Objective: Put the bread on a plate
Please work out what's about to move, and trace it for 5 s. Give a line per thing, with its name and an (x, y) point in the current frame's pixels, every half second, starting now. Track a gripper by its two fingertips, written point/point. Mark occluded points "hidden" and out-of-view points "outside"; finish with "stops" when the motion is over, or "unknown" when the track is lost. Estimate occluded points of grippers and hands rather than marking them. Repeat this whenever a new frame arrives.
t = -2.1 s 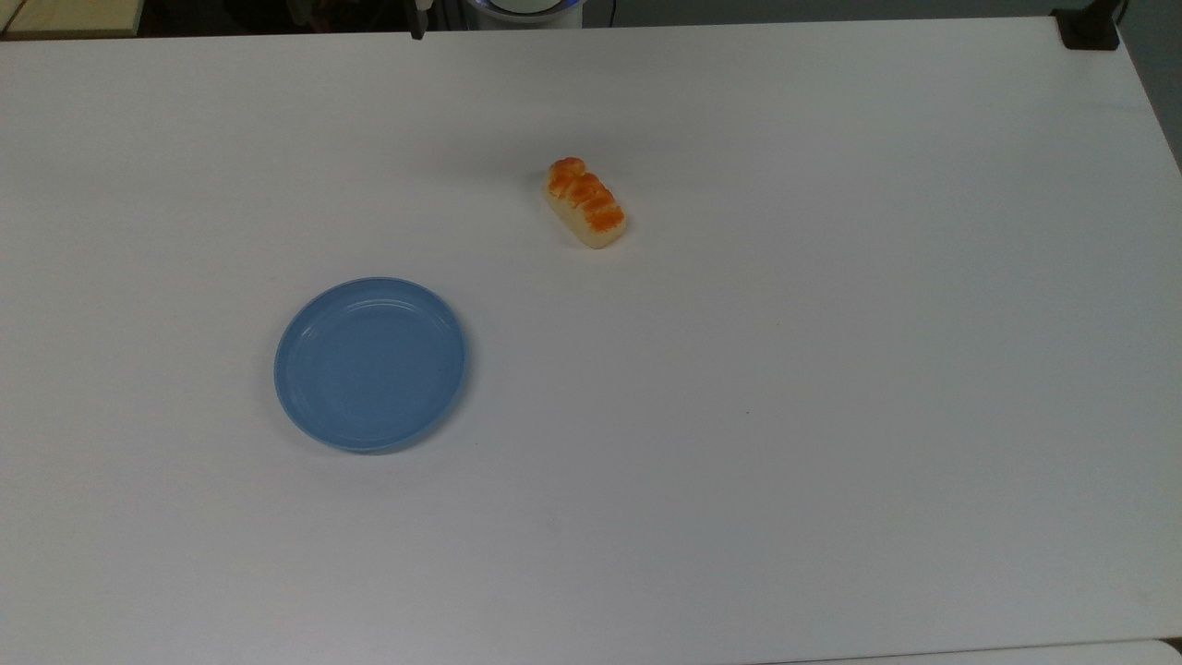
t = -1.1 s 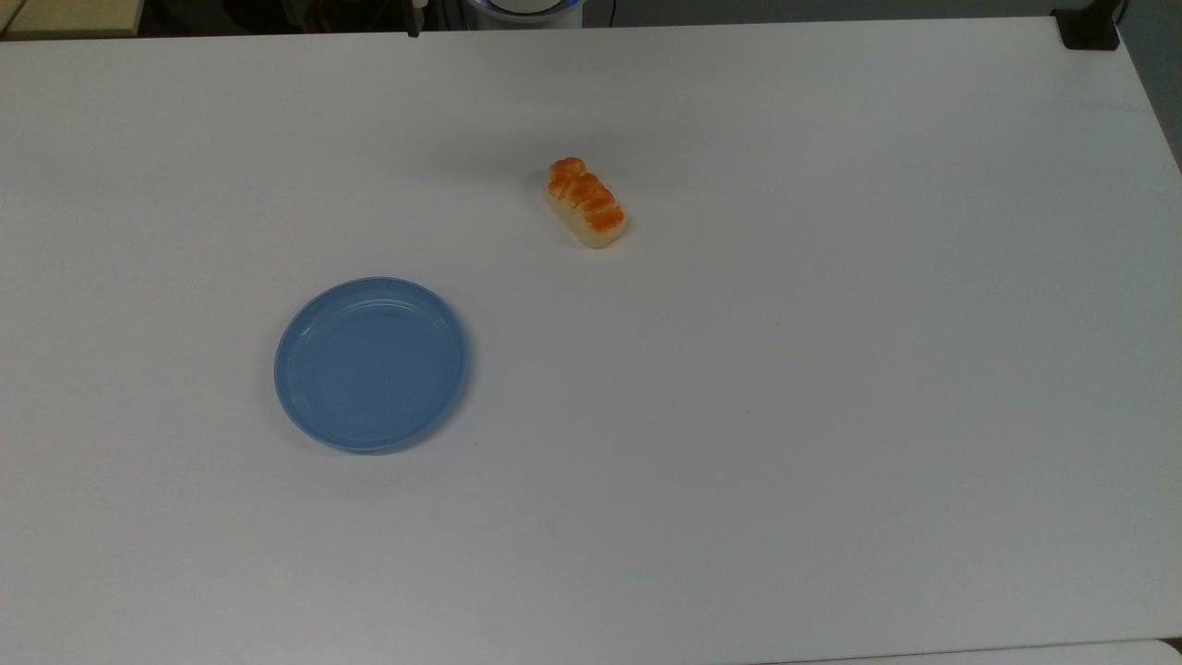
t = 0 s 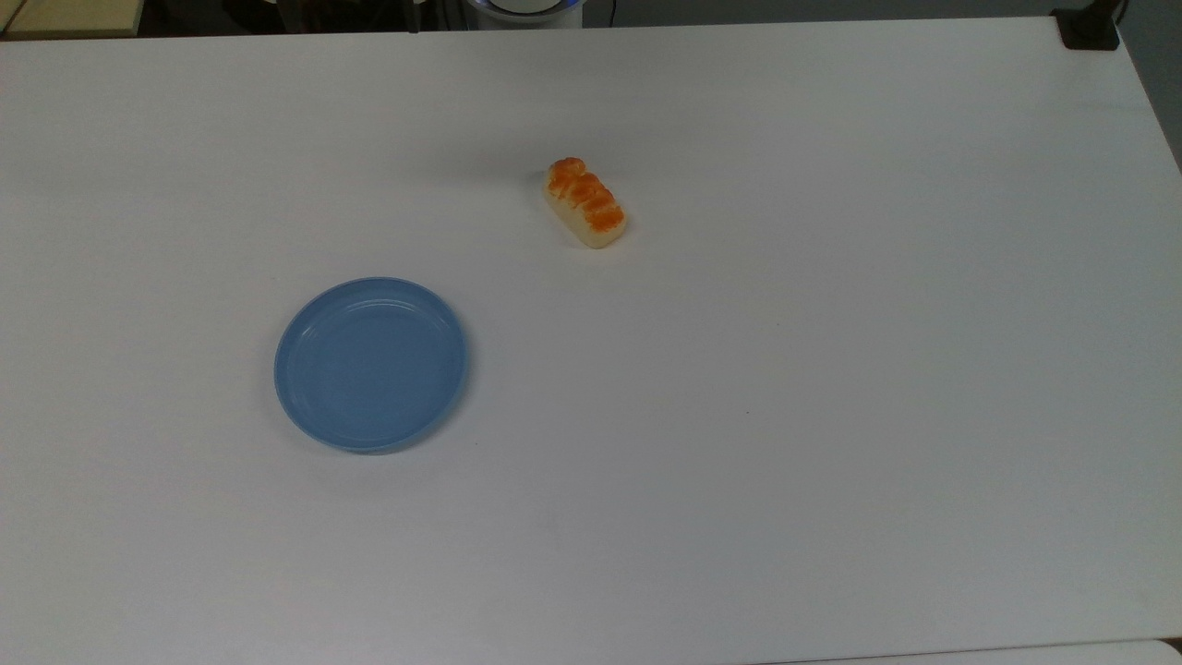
black two-finger gripper: (295, 31)/(414, 30) (297, 31)/(417, 30) (425, 73)/(526, 47) (526, 115)/(606, 73) (547, 147)/(616, 105) (553, 184)/(618, 141) (557, 210)/(621, 168) (561, 212)/(618, 174) (571, 212)/(616, 181) (571, 216)/(611, 188) (560, 219)/(597, 193)

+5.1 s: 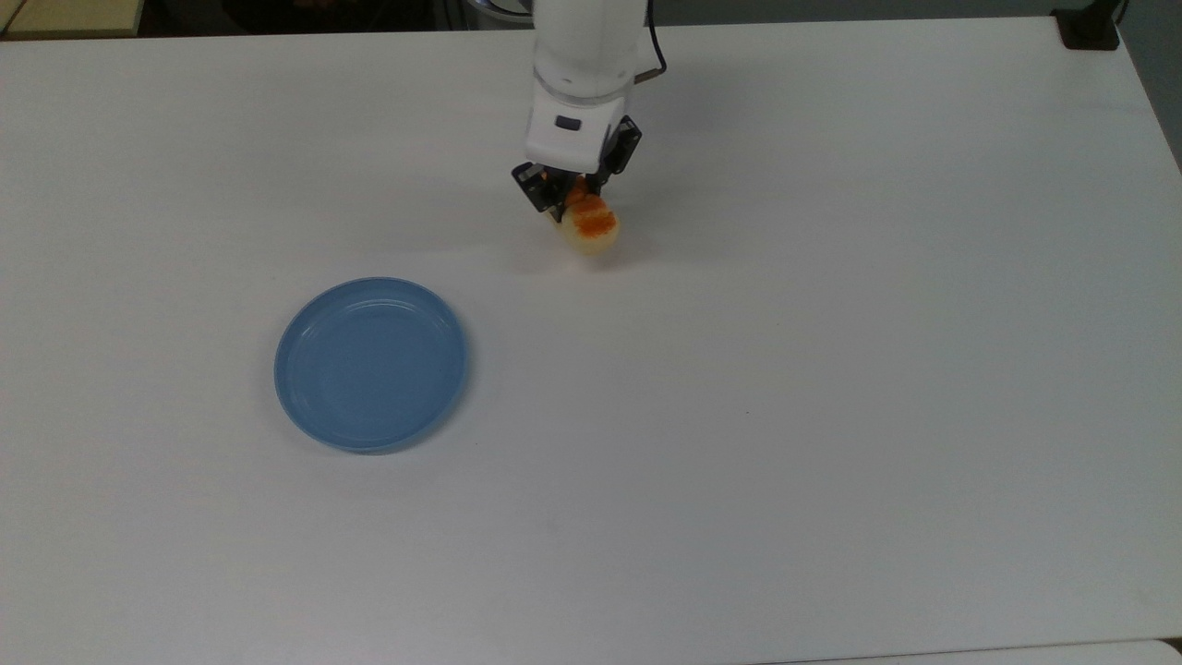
golden bread roll: (580, 209) (507, 251) (420, 309) (387, 327) (382, 348) stops
black two-finger gripper: (558, 220)/(595, 194) (482, 255)/(524, 235) (398, 305)/(440, 296) (365, 322)/(408, 317) (360, 345)/(405, 344) (329, 348)/(403, 351) (304, 249)/(407, 255) (290, 89)/(406, 98) outside outside outside

